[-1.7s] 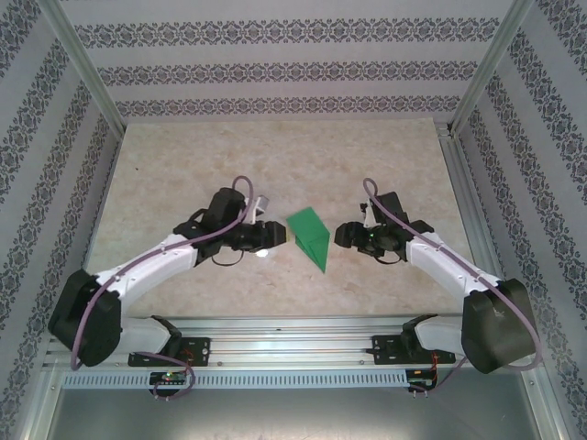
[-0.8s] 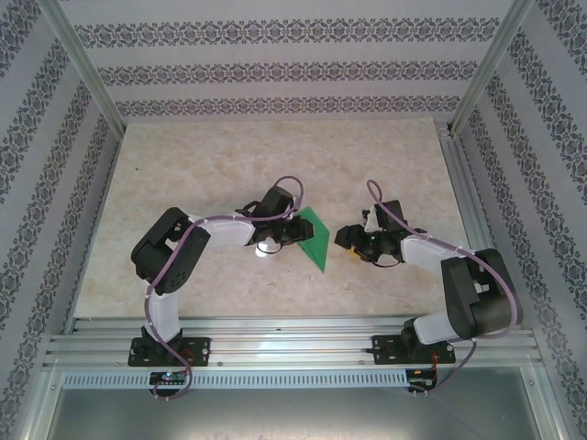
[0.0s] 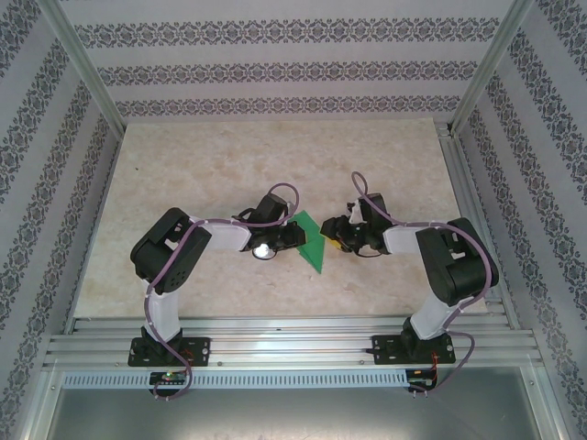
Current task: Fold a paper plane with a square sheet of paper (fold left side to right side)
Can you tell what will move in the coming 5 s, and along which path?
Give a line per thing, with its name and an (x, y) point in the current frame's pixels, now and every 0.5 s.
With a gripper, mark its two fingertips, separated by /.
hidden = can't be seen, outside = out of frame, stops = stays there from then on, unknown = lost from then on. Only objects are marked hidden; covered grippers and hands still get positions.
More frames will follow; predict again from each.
robot's left gripper: (301, 242)/(304, 241) (301, 242)/(303, 242) (300, 243)/(301, 243) (300, 243)/(301, 243) (300, 243)/(301, 243) (294, 242)/(300, 240) (293, 231)/(299, 228) (300, 248)/(302, 247) stops
robot's right gripper: (318, 233)/(326, 240) (313, 232)/(320, 238) (316, 232)/(327, 238) (313, 232)/(323, 237) (312, 233)/(319, 236) (316, 239)/(316, 239) (316, 238)/(316, 239) (311, 237)/(316, 238) (309, 239)/(317, 241) (315, 249)/(316, 249) (311, 250)/(318, 250)

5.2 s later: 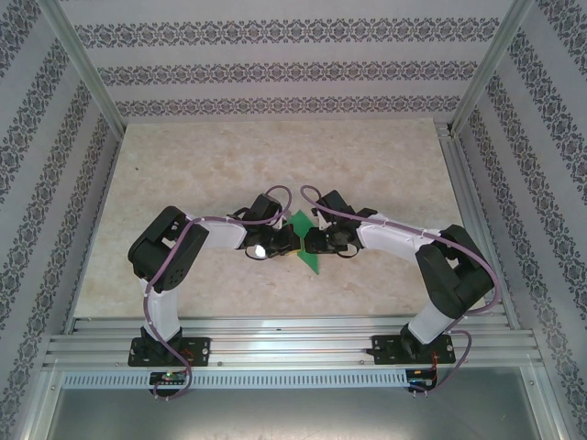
robot's left gripper: (300, 249)/(301, 249) (300, 249)/(300, 249) (300, 249)/(301, 249) (300, 249)/(301, 249) (301, 249)/(301, 248) (291, 237)/(299, 232) (287, 221)/(298, 211) (296, 220)/(309, 208) (298, 228)/(312, 218) (306, 230)/(311, 227) (308, 229)/(308, 229)

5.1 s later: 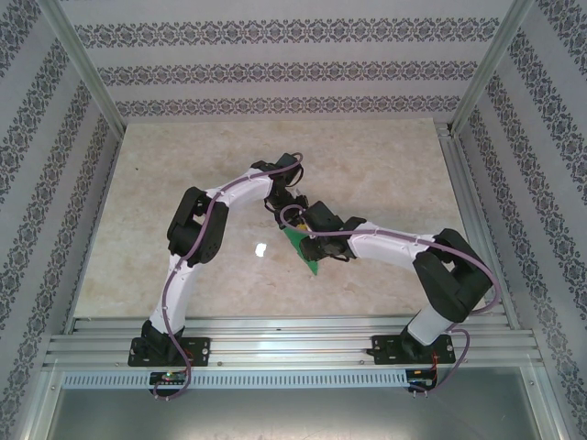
robot's right gripper: (306, 251)/(315, 247) (319, 244)/(326, 244) (313, 244)/(316, 245) (315, 245)/(318, 246) (315, 250)/(317, 251) (313, 250)/(315, 250) (307, 255)/(309, 256) (311, 255)/(325, 255) (308, 262)/(319, 260) (311, 261)/(318, 260) (313, 261)/(318, 260)

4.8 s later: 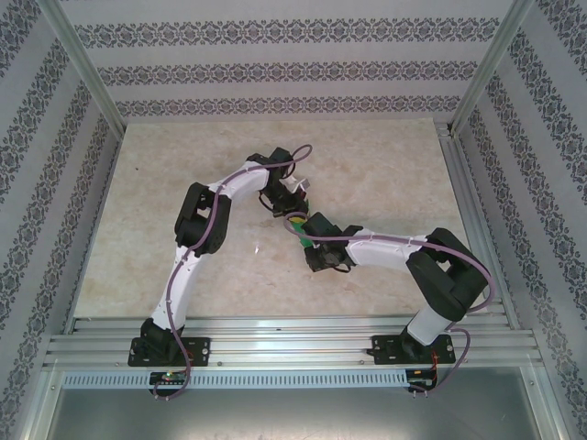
robot's right gripper: (313, 261)/(318, 260) (313, 262)/(318, 260) (316, 246)/(326, 245) (303, 240)/(307, 241) (298, 241)/(301, 243) (297, 245)/(300, 246) (297, 247)/(300, 248) (297, 246)/(301, 248) (302, 253)/(304, 253) stops

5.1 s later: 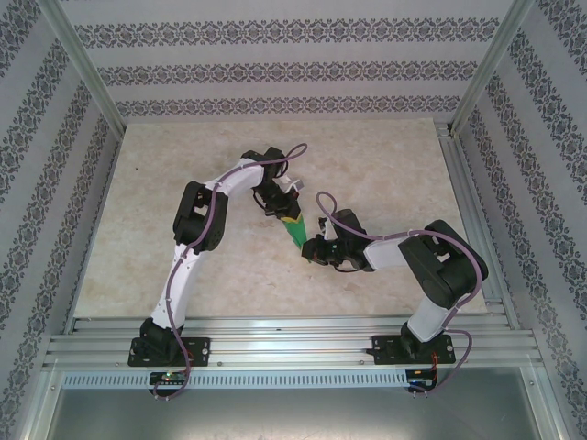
robot's left gripper: (296, 222)/(296, 222) (279, 197)/(283, 196) (296, 201)/(296, 201) (307, 228)/(307, 228) (301, 231)/(302, 231) (297, 230)/(297, 230) stops
robot's right gripper: (301, 255)/(302, 256) (300, 255)/(301, 256) (300, 255)/(301, 256) (300, 255)/(301, 256) (300, 255)/(301, 256) (300, 255)/(301, 256) (303, 244)/(304, 245) (298, 241)/(299, 242) (298, 244)/(299, 244) (302, 253)/(303, 253) (305, 263)/(306, 263)

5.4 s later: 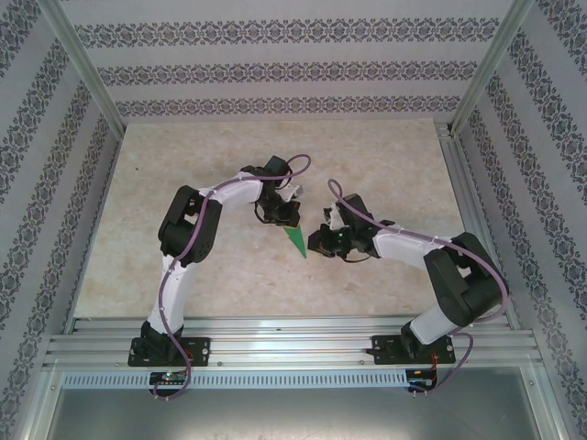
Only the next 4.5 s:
robot's left gripper: (295, 227)/(295, 227) (295, 227)/(295, 227) (295, 223)/(295, 223) (301, 216)/(301, 216) (302, 232)/(303, 232) (301, 226)/(301, 226) (298, 213)/(298, 213) (296, 204)/(296, 204) (277, 188)/(277, 188) (259, 162)/(260, 162)

